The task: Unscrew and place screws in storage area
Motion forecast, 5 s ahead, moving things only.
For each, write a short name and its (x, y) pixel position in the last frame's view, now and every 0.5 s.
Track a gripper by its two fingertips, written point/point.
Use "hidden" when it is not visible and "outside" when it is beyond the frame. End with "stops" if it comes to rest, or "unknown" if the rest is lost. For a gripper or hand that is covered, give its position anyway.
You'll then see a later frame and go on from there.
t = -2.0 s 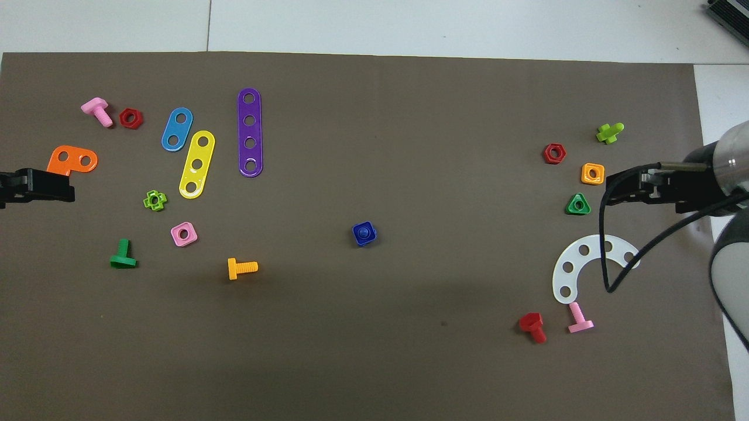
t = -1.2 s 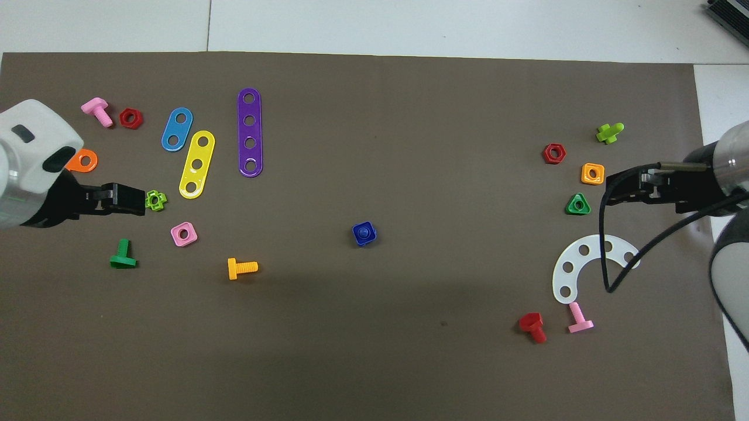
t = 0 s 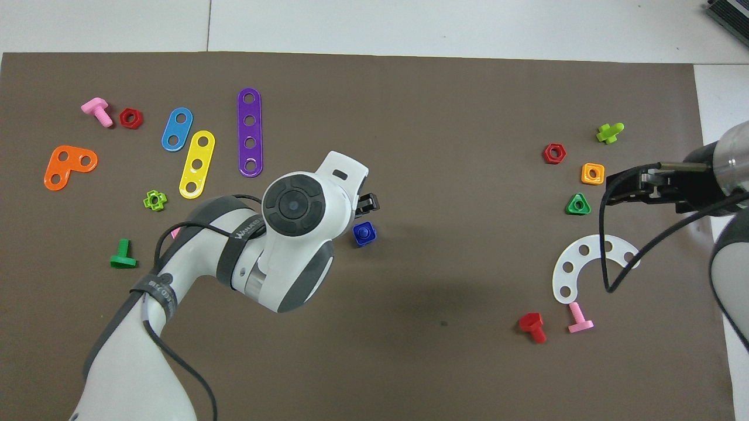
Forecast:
blue square nut: (365, 233) hidden hidden hidden hidden hidden hidden (305, 191) (240, 201) (248, 220) (248, 220)
robot's left gripper: (363, 206)/(324, 219) (378, 226)/(345, 236) (376, 229)/(350, 236) (377, 227)/(350, 235) (378, 230)/(353, 236) (375, 231)/(356, 236) (374, 217)/(353, 223) (309, 183)/(288, 189) (249, 199)/(228, 201) (257, 214)/(224, 215) (234, 196)/(191, 199)
robot's right gripper: (677, 204)/(611, 198) (677, 204)/(611, 198) (677, 204)/(611, 198) (677, 205)/(611, 198) (676, 205)/(610, 198) (676, 204)/(610, 198) (673, 204)/(607, 198) (642, 198)/(578, 195) (541, 197)/(487, 197) (449, 197)/(404, 198) (399, 210)/(360, 212)

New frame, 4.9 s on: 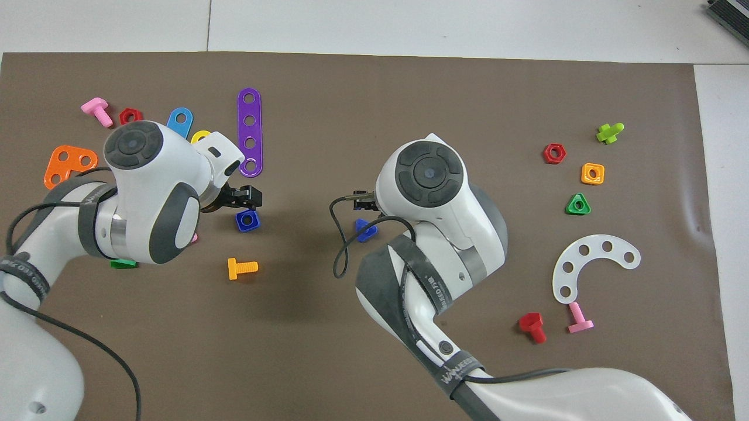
blue triangular-head screw: (365, 232) hidden hidden hidden hidden hidden (521, 195) (525, 201) stops
robot's left gripper: (249, 202)/(207, 205) (156, 193)/(108, 196) (106, 212)/(54, 216) (53, 202)/outside (48, 203)/outside (54, 208)/outside (62, 217)/outside (28, 183)/outside (23, 149)/outside (46, 161)/outside (56, 188)/outside
robot's right gripper: (412, 203)/(371, 204) (378, 214)/(345, 217) (377, 223)/(347, 226) (379, 225)/(351, 228) (373, 227)/(365, 228) (436, 201)/(427, 201) (513, 189)/(504, 188) (534, 196)/(526, 196) (561, 185)/(523, 183) (636, 167)/(584, 162) (683, 176)/(618, 169)

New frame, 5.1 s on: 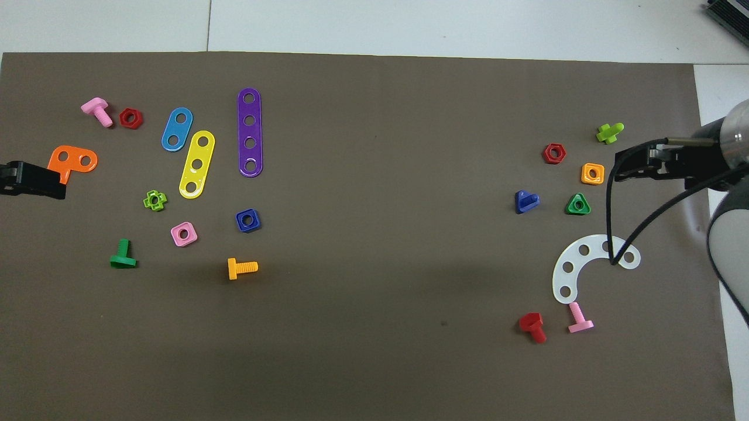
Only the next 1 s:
robot's right gripper: (686, 181)/(621, 174) (689, 205)/(623, 198) (682, 204)/(618, 198)

